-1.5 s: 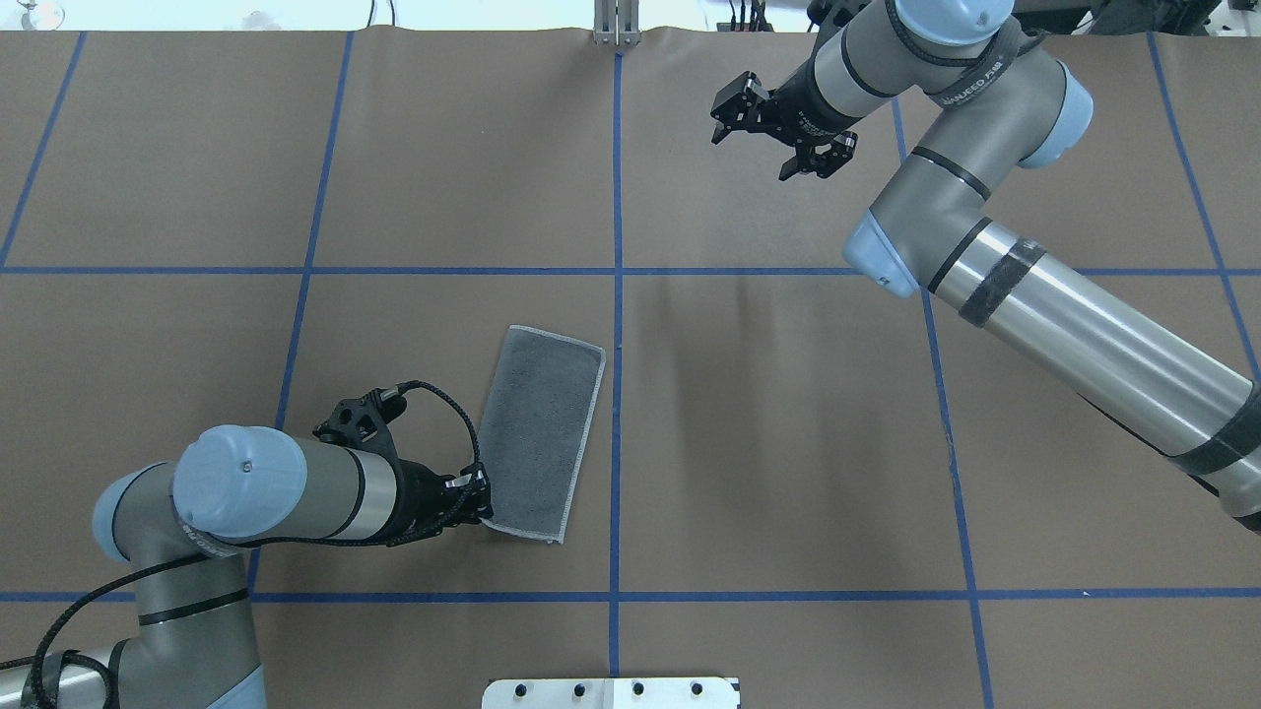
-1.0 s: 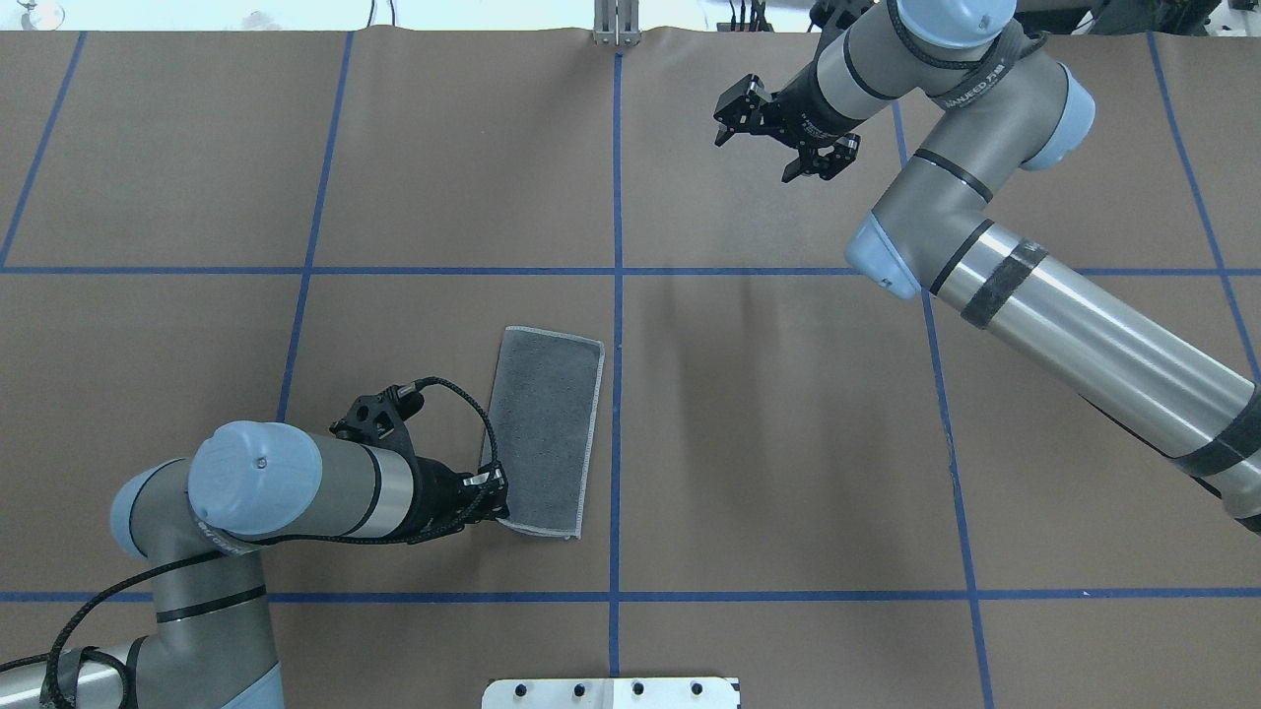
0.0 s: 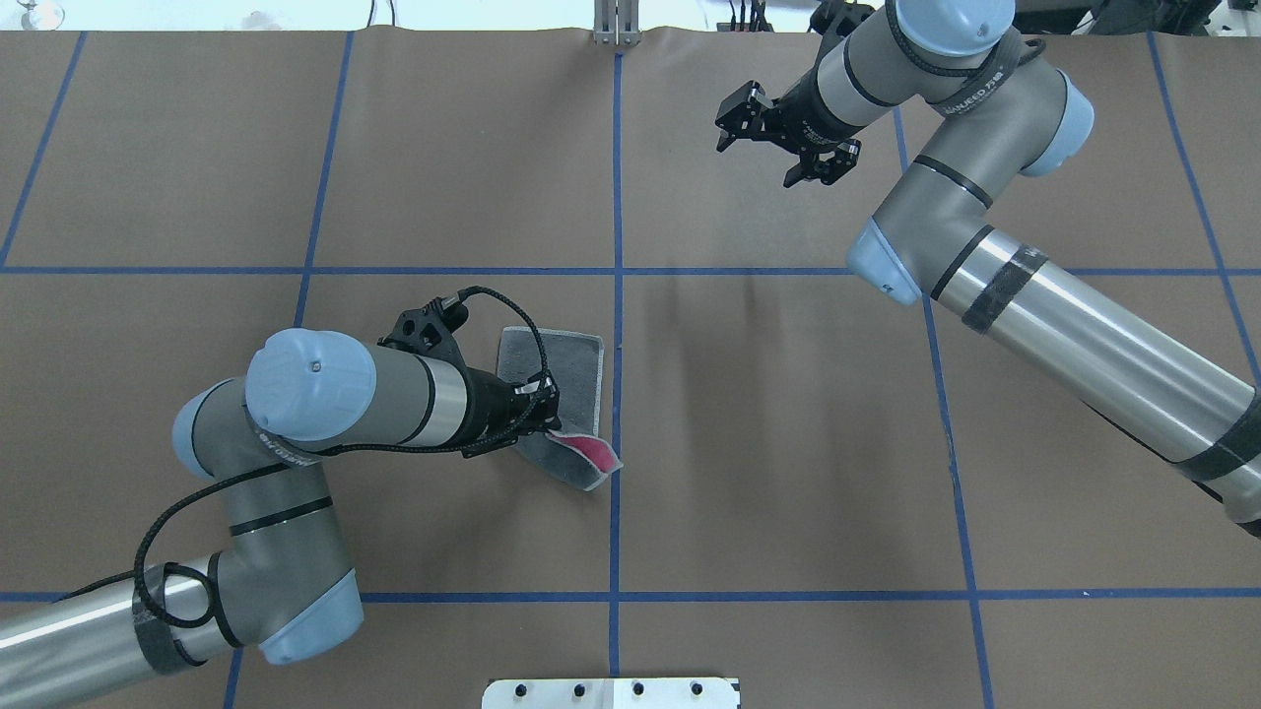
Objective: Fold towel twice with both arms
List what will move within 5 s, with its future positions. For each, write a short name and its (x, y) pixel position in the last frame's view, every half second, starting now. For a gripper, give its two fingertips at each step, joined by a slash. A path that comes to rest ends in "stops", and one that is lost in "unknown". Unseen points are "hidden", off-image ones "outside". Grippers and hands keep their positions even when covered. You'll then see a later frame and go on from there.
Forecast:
grey and pink towel: (554, 404) (554, 382) (554, 361) (555, 340) (560, 323) (564, 314) (566, 309) (568, 304) stops
robot's left gripper: (554, 422)/(555, 421) (540, 370)/(540, 369) (532, 350)/(533, 349) (548, 319)/(548, 318) (552, 287)/(553, 287) (568, 275)/(568, 275) (573, 262)/(573, 261) (578, 258)/(579, 257) (565, 264)/(595, 231) (555, 272)/(601, 222) (570, 264)/(616, 214)

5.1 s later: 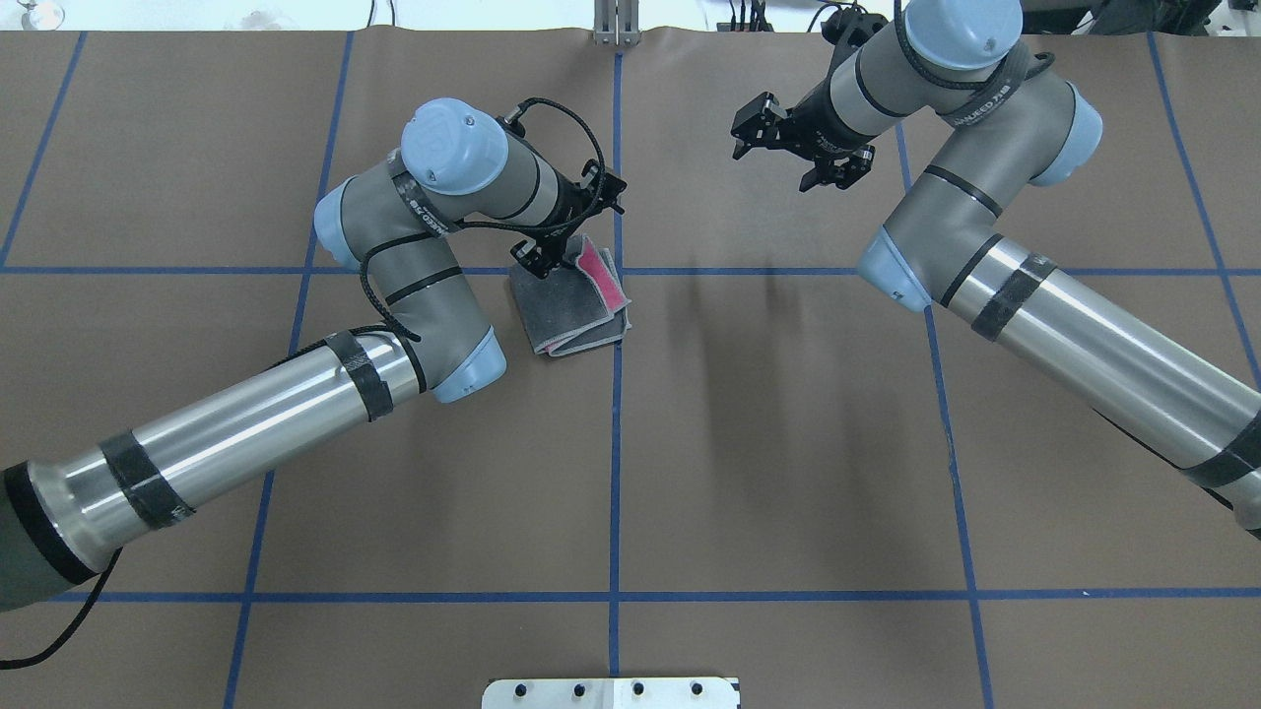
robot's left gripper: (571, 261)/(617, 212) (572, 249)/(617, 200) (566, 247)/(611, 199) (577, 240)/(623, 192) (596, 230)/(642, 181) (577, 177)/(627, 126) (464, 76)/(532, 39) (268, 11)/(355, 21) (87, 12)/(179, 32) outside/(69, 111) outside
robot's right gripper: (738, 154)/(799, 184) (742, 153)/(803, 183) (745, 150)/(806, 180) (749, 144)/(810, 175) (766, 124)/(827, 155) (849, 85)/(914, 112) (1005, 79)/(1079, 86) (1188, 117)/outside outside outside outside

